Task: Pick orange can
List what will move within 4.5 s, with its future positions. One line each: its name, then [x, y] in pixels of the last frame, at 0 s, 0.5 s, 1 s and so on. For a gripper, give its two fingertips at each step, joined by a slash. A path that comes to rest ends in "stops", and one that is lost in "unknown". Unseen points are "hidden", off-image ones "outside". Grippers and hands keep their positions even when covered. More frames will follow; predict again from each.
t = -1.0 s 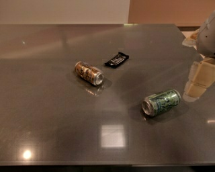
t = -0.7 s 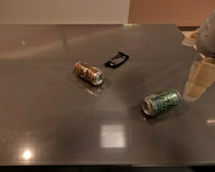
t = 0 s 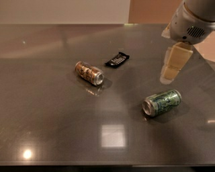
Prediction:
orange can: [89, 73] [89, 73] [89, 73] [89, 73] [89, 73] [89, 73] [89, 73] [89, 73] [89, 73] [89, 69]
robot gripper: [165, 83]/[163, 36] [141, 73]/[146, 34] [119, 72]/[130, 37] [100, 75]/[116, 42] [88, 80]/[108, 48] [81, 84]/[104, 53] [78, 87]/[101, 57] [81, 85]/[97, 64] [86, 80]/[94, 68] [86, 77]/[93, 64]

